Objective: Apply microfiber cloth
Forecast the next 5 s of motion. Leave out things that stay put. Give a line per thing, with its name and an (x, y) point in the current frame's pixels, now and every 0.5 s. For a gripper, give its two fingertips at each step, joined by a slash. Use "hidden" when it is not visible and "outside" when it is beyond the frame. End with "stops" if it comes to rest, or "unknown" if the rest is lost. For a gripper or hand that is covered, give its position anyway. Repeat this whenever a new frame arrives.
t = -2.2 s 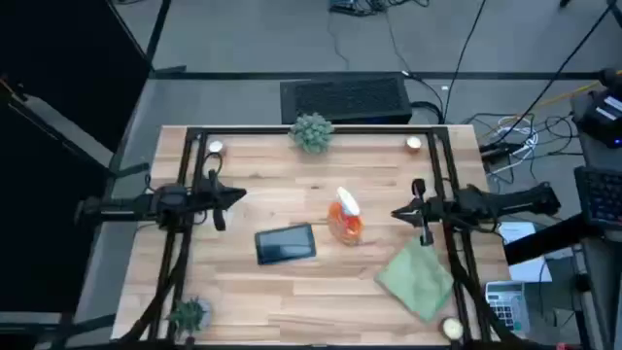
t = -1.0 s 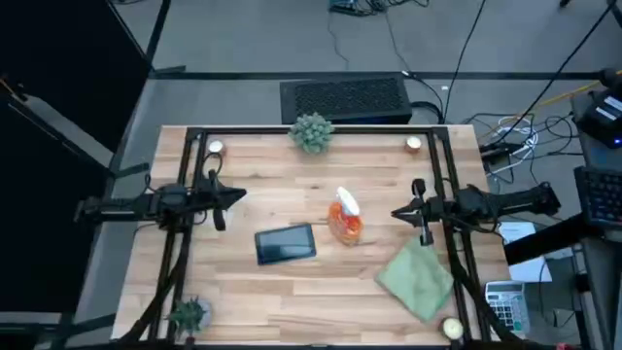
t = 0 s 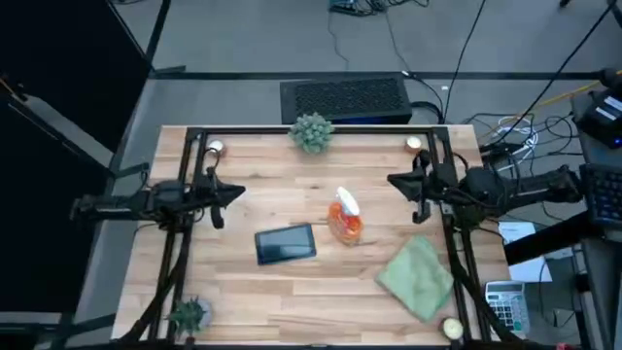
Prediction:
black tablet with teal edge: (286, 244) (286, 244) (286, 244) (286, 244) (286, 244) (286, 244) (287, 244) (291, 244) (295, 244) (301, 248) (301, 255)
orange spray bottle: (345, 219) (345, 219) (345, 218) (344, 212) (344, 198) stops
left gripper: (246, 188)/(246, 190) (248, 194)/(248, 196) (249, 194)/(249, 196) (249, 198)/(249, 200) (249, 207)/(249, 209) (245, 229)/(244, 231) (251, 244)/(251, 246) (267, 242)/(267, 244) (271, 242)/(271, 244) (276, 241)/(276, 243) (277, 239)/(277, 241)
right gripper: (387, 176)/(387, 179) (348, 219)/(349, 221) (342, 243)/(342, 246) (345, 247)/(345, 250) (356, 210)/(356, 213) (344, 229)/(338, 242) (334, 224)/(322, 240) (328, 227)/(315, 241) (328, 227)/(315, 242) (325, 231)/(315, 246) (314, 247)/(305, 251)

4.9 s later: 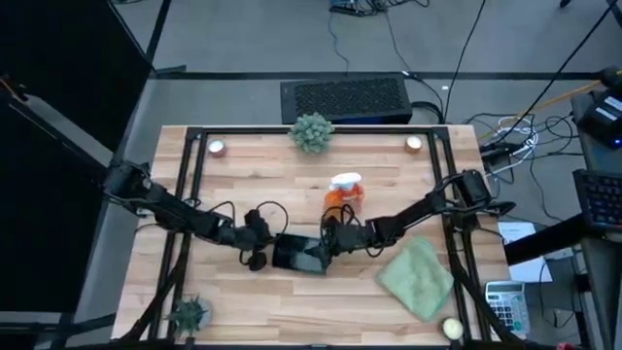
black tablet with teal edge: (300, 254) (302, 260) (332, 261) (378, 240) (383, 204) (367, 196) (361, 221) (359, 229) (358, 245) (361, 254) (365, 243)
orange spray bottle: (344, 198) (344, 198) (344, 198) (344, 198) (344, 198) (340, 204) (333, 219) (332, 227) (323, 237) (313, 244) (313, 244)
left gripper: (277, 238)/(277, 240) (277, 241)/(277, 243) (275, 236)/(275, 238) (281, 234)/(281, 236) (299, 227)/(299, 229) (315, 217)/(315, 219) (319, 215)/(319, 217) (319, 217)/(319, 219) (311, 224)/(311, 226) (301, 227)/(301, 230) (297, 220)/(295, 230)
right gripper: (314, 246)/(304, 251) (314, 249)/(310, 253) (342, 248)/(341, 252) (385, 231)/(383, 235) (390, 202)/(388, 206) (375, 194)/(373, 198) (368, 219)/(366, 223) (364, 224)/(362, 228) (364, 237)/(362, 241) (369, 245)/(367, 249) (374, 235)/(372, 238)

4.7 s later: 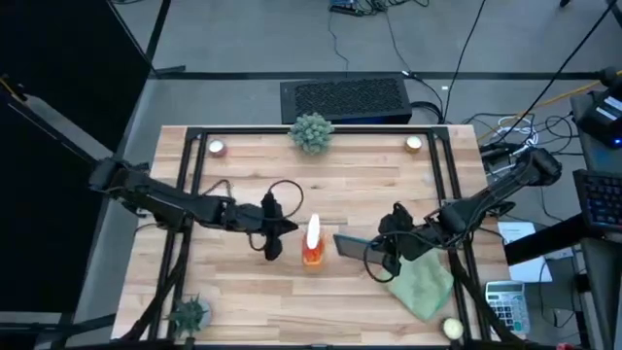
black tablet with teal edge: (363, 251) (366, 237) (364, 230) (362, 228) (362, 227) (361, 227) (361, 227) (360, 227) (346, 200) (336, 196) (329, 199)
left gripper: (298, 226)/(298, 228) (296, 217)/(292, 231) (296, 213)/(292, 237) (302, 216)/(300, 243) (306, 216)/(305, 243) (307, 214)/(306, 242) (310, 215)/(308, 246) (316, 217)/(313, 250) (324, 219)/(321, 251) stops
right gripper: (372, 242)/(370, 246) (375, 230)/(373, 233) (374, 223)/(372, 227) (372, 221)/(370, 225) (372, 221)/(370, 225) (370, 221)/(369, 225) (369, 222)/(367, 226) (369, 222)/(367, 226) (355, 195)/(353, 199) (347, 190)/(346, 194) (341, 191)/(341, 196)

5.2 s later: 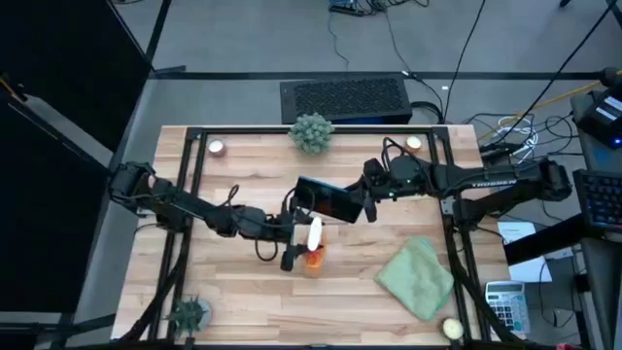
black tablet with teal edge: (328, 199) (328, 200) (339, 199) (340, 199) (340, 199) (341, 200) (343, 201) (356, 221) (363, 267) (342, 286) (333, 286)
left gripper: (325, 223)/(323, 247) (325, 223)/(324, 243) (322, 222)/(319, 249) (315, 209)/(319, 235) (312, 205)/(319, 232) (313, 211)/(319, 241) (307, 217)/(309, 248) (281, 225)/(284, 254) (277, 239)/(278, 267) (286, 257)/(287, 284) (296, 264)/(296, 291)
right gripper: (340, 192)/(340, 196) (341, 192)/(341, 196) (351, 190)/(351, 194) (352, 190)/(352, 195) (352, 191)/(352, 195) (352, 191)/(352, 195) (353, 192)/(353, 197) (363, 210)/(361, 215) (369, 253)/(367, 258) (350, 277)/(349, 281) (340, 276)/(339, 281)

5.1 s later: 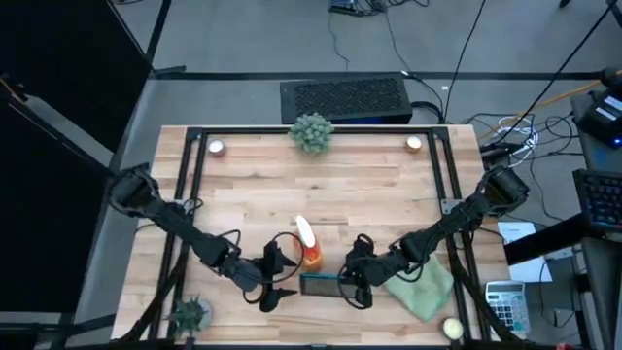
black tablet with teal edge: (332, 286) (329, 281) (328, 278) (328, 278) (328, 278) (328, 278) (329, 272) stops
orange spray bottle: (307, 246) (310, 240) (312, 237) (312, 237) (312, 237) (312, 237) (313, 234) stops
green microfiber cloth: (416, 278) (416, 278) (416, 278) (416, 278) (416, 278) (409, 285) (351, 292) (326, 280) (339, 279) (336, 276) (326, 272)
left gripper: (298, 264)/(298, 292) (303, 262)/(302, 280) (305, 271)/(305, 276) (305, 272)/(305, 276) (305, 272)/(305, 276) (305, 272)/(305, 276) (307, 266)/(307, 270) stops
right gripper: (339, 275)/(338, 280) (337, 273)/(336, 278) (335, 269)/(335, 275) (374, 253)/(373, 269) (402, 262)/(398, 273) (395, 274)/(392, 277) (350, 281)/(348, 284) (326, 273)/(324, 276) (343, 271)/(341, 274) (336, 270)/(335, 273) (325, 268)/(323, 271)

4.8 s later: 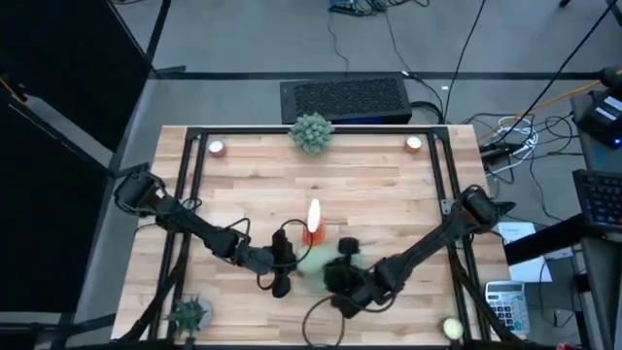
black tablet with teal edge: (329, 266) (329, 270) (329, 269) (329, 268) (330, 267) (329, 271) (329, 266) (329, 271) (329, 274) (329, 277) (329, 283)
green microfiber cloth: (328, 269) (324, 277) (313, 285) (317, 283) (358, 274) (344, 268) (343, 271) (340, 272) (373, 257) (395, 267) (404, 275)
left gripper: (308, 262)/(308, 266) (307, 265)/(307, 269) (308, 263)/(308, 267) (308, 263)/(308, 267) (308, 264)/(308, 268) (308, 267)/(308, 271) (309, 262)/(309, 266) (308, 267)/(308, 271) (307, 269)/(307, 273) (306, 272)/(306, 276) (306, 277)/(306, 281)
right gripper: (327, 265)/(325, 268) (322, 273)/(320, 276) (309, 279)/(307, 282) (315, 277)/(313, 280) (349, 271)/(347, 274) (343, 262)/(341, 265) (338, 268)/(336, 271) (331, 275)/(329, 278) (350, 270)/(348, 273) (378, 263)/(371, 270) (365, 260)/(357, 275)

